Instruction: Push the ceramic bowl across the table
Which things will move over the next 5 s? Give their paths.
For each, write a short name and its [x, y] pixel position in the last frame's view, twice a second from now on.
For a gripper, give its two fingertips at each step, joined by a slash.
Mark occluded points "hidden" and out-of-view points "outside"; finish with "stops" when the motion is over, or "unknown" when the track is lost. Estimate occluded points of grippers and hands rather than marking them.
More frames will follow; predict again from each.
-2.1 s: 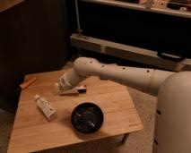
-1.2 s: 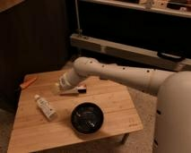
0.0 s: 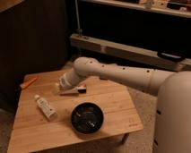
robot's right gripper: [51, 93]/[56, 92] [52, 93]/[57, 91] [67, 99]/[70, 97] [75, 116]/[90, 108] [77, 120]/[95, 111] [78, 112]/[92, 100] [93, 101]/[95, 87] [95, 103]/[96, 89] [94, 127]/[101, 111] [92, 139]/[105, 124] [92, 138]/[104, 123]

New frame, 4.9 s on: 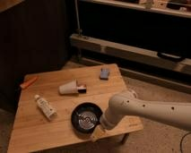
robot's right gripper: [92, 137]/[104, 123] [89, 141]/[102, 126] [89, 141]/[106, 128] [91, 141]/[108, 128] [88, 143]/[103, 127] [89, 144]/[104, 128] [91, 141]/[106, 127] [91, 139]/[105, 125] [93, 134]/[106, 121] [93, 133]/[106, 120] [91, 133]/[103, 119]

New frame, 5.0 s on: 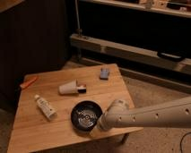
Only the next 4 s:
black ceramic bowl: [87, 116] [82, 114] [79, 113] [72, 111] [65, 110] [57, 108] [51, 107] [47, 106] [43, 105]
small white bottle: [46, 108] [46, 108] [46, 108] [45, 108] [42, 109] [34, 110] [28, 110] [26, 109] [23, 108]
robot's right gripper: [91, 133]/[103, 119] [85, 131]/[97, 116] [81, 130]/[93, 116] [74, 129]/[87, 115] [66, 126]/[79, 112] [57, 123]/[70, 109] [51, 124]/[65, 110] [48, 122]/[62, 108] [43, 119]/[58, 106]

